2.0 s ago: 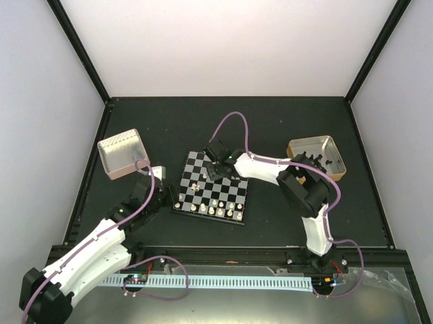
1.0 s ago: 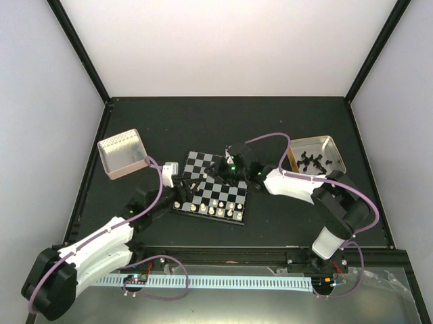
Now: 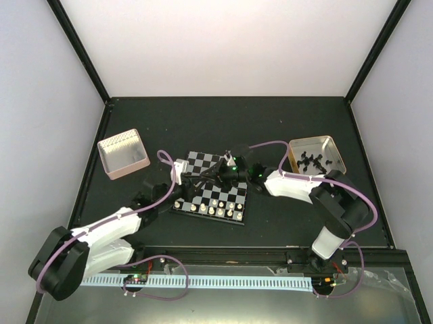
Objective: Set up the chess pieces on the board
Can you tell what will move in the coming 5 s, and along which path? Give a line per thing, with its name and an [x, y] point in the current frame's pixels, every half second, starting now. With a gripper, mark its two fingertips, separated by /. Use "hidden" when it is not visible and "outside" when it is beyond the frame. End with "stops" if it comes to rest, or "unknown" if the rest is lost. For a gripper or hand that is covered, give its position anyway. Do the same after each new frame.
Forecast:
white pawn: hidden hidden [198, 181] [187, 196] hidden hidden [189, 199] stops
left gripper: [205, 183]/[208, 178] [205, 180]/[206, 177] [197, 184]/[197, 180] [185, 199]/[187, 194] [188, 200]/[191, 196] [187, 200]/[191, 196] [184, 193]/[189, 183] [167, 195]/[172, 182] [161, 190]/[165, 176] stops
right gripper: [202, 173]/[204, 178] [202, 172]/[208, 182] [211, 166]/[218, 180] [225, 162]/[228, 176] [229, 164]/[232, 177] [228, 164]/[232, 177] [221, 166]/[226, 177] [203, 173]/[208, 182] [200, 176]/[206, 181] [202, 178]/[205, 181] [204, 183]/[208, 185]

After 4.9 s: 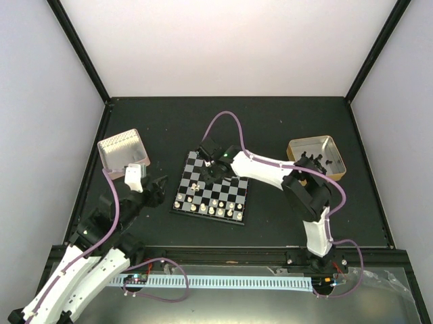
white pawn: [198, 188] [198, 188] [198, 188] [198, 188] hidden hidden hidden hidden hidden [200, 177] hidden
left gripper: [164, 189]/[168, 176] [164, 189]/[168, 176] [165, 189]/[169, 176] [165, 188]/[169, 176] [166, 188]/[170, 176] [166, 188]/[170, 176] [166, 188]/[170, 176] [167, 188]/[171, 175] [170, 188]/[174, 175] [184, 184]/[190, 170] [193, 182]/[196, 172]
right gripper: [204, 181]/[208, 184] [205, 194]/[208, 196] [205, 199]/[208, 201] [204, 201]/[208, 203] [200, 195]/[206, 198] [197, 192]/[202, 195] [196, 190]/[200, 193] [200, 192]/[203, 194] [205, 194]/[208, 196] [201, 179]/[202, 183] [198, 176]/[199, 180]

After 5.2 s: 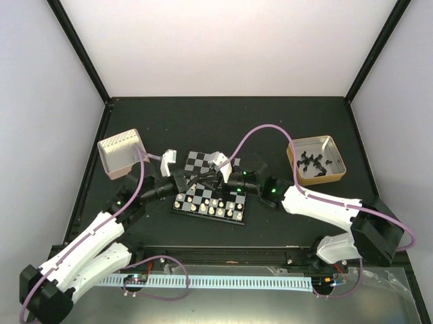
white pawn: hidden [198, 180] hidden hidden hidden hidden hidden [196, 200] stops
left gripper: [197, 180]/[198, 174] [196, 181]/[197, 176] [196, 188]/[198, 183] [196, 195]/[198, 191] [196, 202]/[199, 198] [195, 202]/[199, 198] [194, 201]/[200, 197] [193, 194]/[200, 192] [190, 191]/[197, 187] [193, 190]/[197, 187] [195, 190]/[198, 186]
right gripper: [197, 176]/[198, 181] [205, 172]/[202, 185] [213, 171]/[212, 184] [220, 170]/[222, 184] [228, 169]/[232, 183] [228, 169]/[232, 183] [227, 169]/[231, 183] [227, 169]/[231, 183] [226, 169]/[231, 183] [223, 171]/[230, 184] [221, 172]/[229, 184]

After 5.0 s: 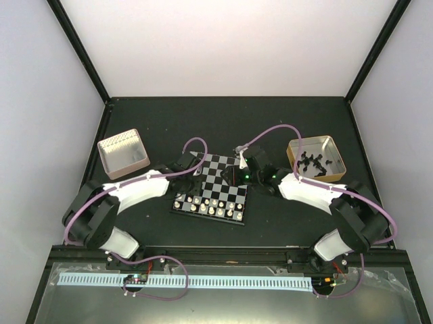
white knight: hidden hidden hidden hidden [208, 173] [188, 188] hidden hidden hidden hidden hidden
left gripper: [195, 190]/[198, 186] [204, 183]/[206, 179] [207, 181]/[209, 177] [205, 182]/[207, 176] [188, 185]/[192, 172] [157, 178]/[159, 162] [146, 183]/[144, 168] [145, 184]/[144, 168] [146, 184]/[145, 168] [146, 184]/[145, 168] [153, 184]/[153, 169]
right gripper: [221, 172]/[229, 184] [212, 172]/[219, 181] [208, 171]/[212, 178] [206, 171]/[209, 175] [208, 169]/[210, 174] [187, 183]/[190, 188] [184, 203]/[188, 205] [184, 207]/[188, 209] [184, 207]/[188, 210] [182, 206]/[189, 210] [205, 191]/[212, 200]

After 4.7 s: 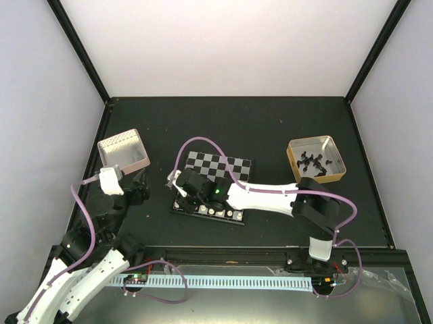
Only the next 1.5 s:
left gripper: [146, 184]/[145, 168] [158, 185]/[160, 170] [159, 181]/[161, 166] [144, 180]/[146, 164]
right gripper: [181, 205]/[189, 210] [225, 179]/[231, 192] [270, 160]/[273, 182] [305, 157]/[304, 181]

